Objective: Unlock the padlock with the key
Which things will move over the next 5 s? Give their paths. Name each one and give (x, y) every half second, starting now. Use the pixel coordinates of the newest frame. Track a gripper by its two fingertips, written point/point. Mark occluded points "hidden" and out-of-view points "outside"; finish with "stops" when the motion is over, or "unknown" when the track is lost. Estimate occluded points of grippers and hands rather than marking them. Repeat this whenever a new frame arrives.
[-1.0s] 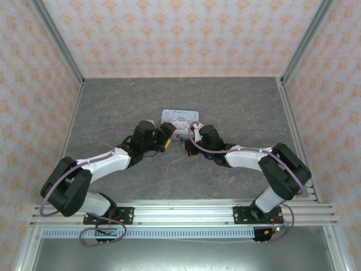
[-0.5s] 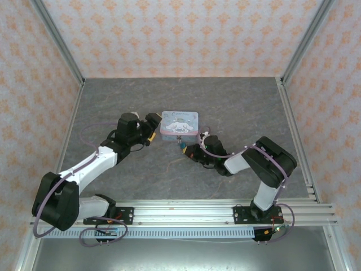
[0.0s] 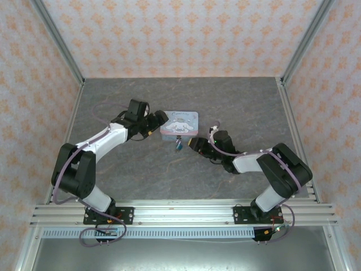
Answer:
robot's left gripper: (154, 129)/(166, 120) (159, 136)/(168, 129) (162, 139)/(171, 133) stops
robot's right gripper: (189, 142)/(194, 145) (183, 135)/(189, 137) (188, 140)/(194, 142) (183, 140)/(188, 141) (180, 138)/(185, 139) (181, 138)/(183, 139) (182, 139)/(183, 139) stops

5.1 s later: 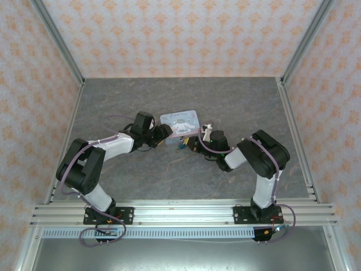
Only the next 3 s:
small teal padlock with key: (183, 146) (191, 143) (199, 144) (203, 161) (204, 168) stops
robot's left gripper: (163, 140)/(171, 133) (163, 140)/(171, 133) (153, 136)/(166, 127) (136, 127)/(150, 118) (123, 125)/(141, 119) (99, 125)/(122, 120) (96, 132)/(117, 127)
robot's right gripper: (186, 140)/(186, 140) (193, 136)/(193, 136) (205, 139)/(205, 139) (207, 161)/(207, 161) (209, 147)/(215, 148) (243, 124)/(262, 130) (249, 128)/(268, 135)

